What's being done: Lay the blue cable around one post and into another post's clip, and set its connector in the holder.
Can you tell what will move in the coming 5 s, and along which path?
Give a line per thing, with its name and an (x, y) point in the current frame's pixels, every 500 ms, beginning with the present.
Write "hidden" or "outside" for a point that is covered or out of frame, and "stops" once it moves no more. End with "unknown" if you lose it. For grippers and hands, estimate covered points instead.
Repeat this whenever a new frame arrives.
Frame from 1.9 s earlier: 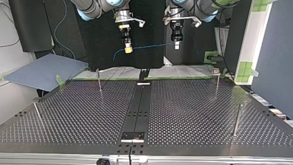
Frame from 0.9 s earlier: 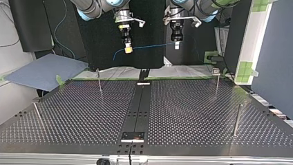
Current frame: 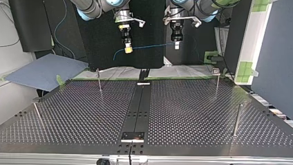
blue cable: (160, 45) (161, 44) (163, 40) (164, 39) (164, 40) (163, 42) (163, 43) (163, 44) (164, 48) (167, 54) (170, 59)
robot's left gripper: (176, 48) (176, 48) (176, 42) (176, 42) (176, 42) (174, 47) (177, 52) (179, 53) (181, 54) (187, 57) (196, 62)
robot's right gripper: (129, 50) (129, 50) (134, 45) (134, 45) (134, 45) (135, 42) (131, 43) (131, 45) (132, 51) (133, 61) (133, 65)

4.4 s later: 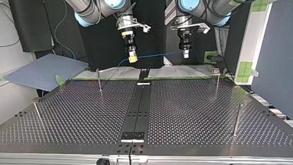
blue cable: (166, 54) (169, 58) (177, 63) (188, 68) (199, 74) (209, 84) (218, 93) (224, 100) (224, 101) (222, 105) (219, 107)
robot's left gripper: (185, 57) (194, 61) (207, 69) (225, 75) (247, 85) (262, 98) (267, 113) (277, 116) (270, 118) (274, 122) (268, 122)
robot's right gripper: (133, 59) (133, 64) (136, 67) (136, 72) (142, 72) (143, 79) (147, 88) (154, 92) (161, 93) (158, 99) (156, 102)

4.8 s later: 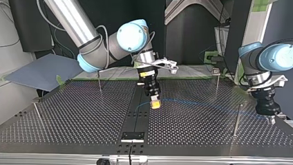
blue cable: (221, 108) (217, 107) (214, 106) (210, 107) (206, 109) (202, 109) (198, 107) (194, 106) (189, 104) (184, 103) (180, 98)
robot's left gripper: (271, 122) (263, 121) (252, 121) (249, 120) (242, 117) (240, 116) (240, 115) (241, 114) (237, 112) (233, 111) (233, 111)
robot's right gripper: (155, 102) (157, 101) (154, 102) (149, 102) (143, 100) (140, 97) (137, 94) (130, 88) (119, 85) (103, 82) (97, 72)

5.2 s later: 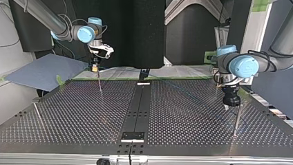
blue cable: (179, 88) (173, 90) (167, 85) (162, 83) (162, 85) (164, 87) (165, 89) stops
robot's left gripper: (232, 111) (232, 111) (232, 111) (231, 110) (231, 110) (230, 110) (230, 110) (230, 110) (230, 109) (233, 103) (237, 93)
robot's right gripper: (96, 68) (92, 61) (84, 54) (76, 51) (76, 56) (79, 60) (80, 63) (80, 59) stops

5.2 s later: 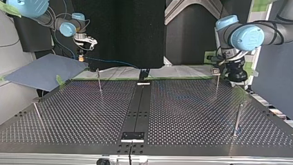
robot's left gripper: (240, 86) (263, 91) (284, 101) (273, 112) (275, 118) (259, 104) (254, 93) (256, 83) (254, 79) stops

